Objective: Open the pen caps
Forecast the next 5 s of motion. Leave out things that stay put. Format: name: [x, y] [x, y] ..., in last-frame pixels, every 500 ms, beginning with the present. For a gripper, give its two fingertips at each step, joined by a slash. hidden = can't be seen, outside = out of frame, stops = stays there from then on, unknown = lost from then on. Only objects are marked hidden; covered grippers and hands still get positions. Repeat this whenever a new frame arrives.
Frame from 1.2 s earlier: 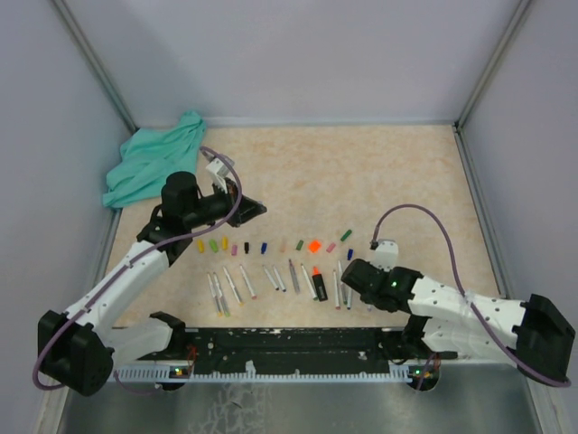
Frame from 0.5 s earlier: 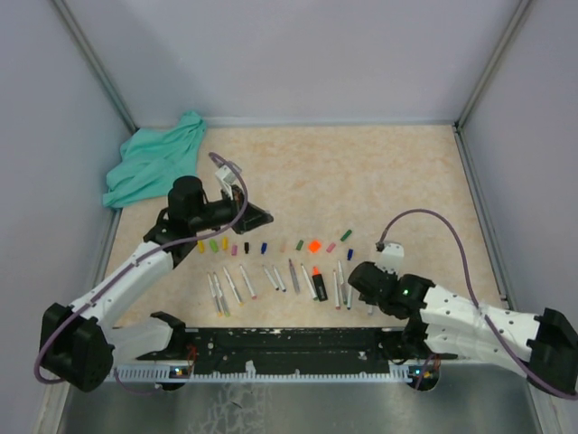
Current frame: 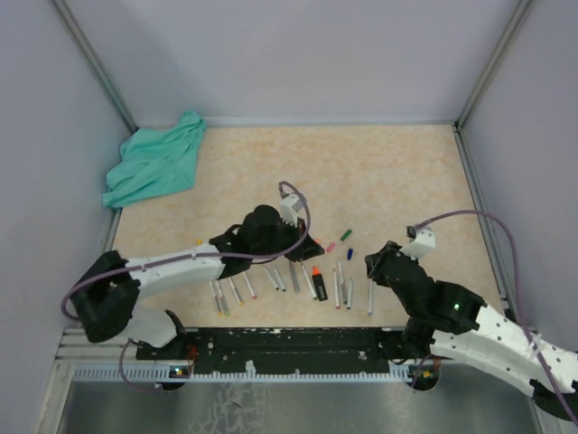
robot's left gripper: [323, 251]/[323, 251] [371, 246]/[371, 246] [364, 254]/[366, 254] [361, 253]/[367, 253] [347, 233]/[361, 238] [245, 194]/[271, 205] [242, 194]/[265, 205] [230, 178]/[253, 192] [226, 181]/[250, 195] [224, 182]/[249, 195] [222, 185]/[247, 198]
robot's right gripper: [368, 257]/[376, 259] [407, 252]/[414, 257] [413, 251]/[420, 257] [413, 251]/[420, 256] [400, 246]/[409, 250] [353, 236]/[379, 228] [315, 181]/[347, 171] [306, 172]/[337, 164] [319, 168]/[350, 167] [335, 165]/[367, 166] [339, 172]/[373, 171]

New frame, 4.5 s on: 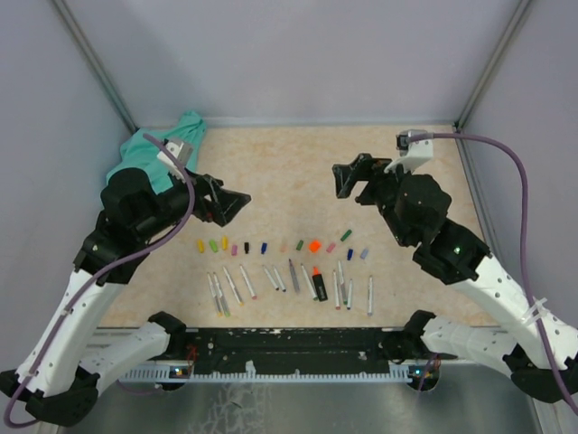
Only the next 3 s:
robot's right gripper: [335, 166]/[368, 166] [341, 171]/[375, 171] [351, 177]/[385, 177] [357, 178]/[391, 178] [359, 182]/[393, 182] [362, 181]/[396, 182] [366, 181]/[401, 181]

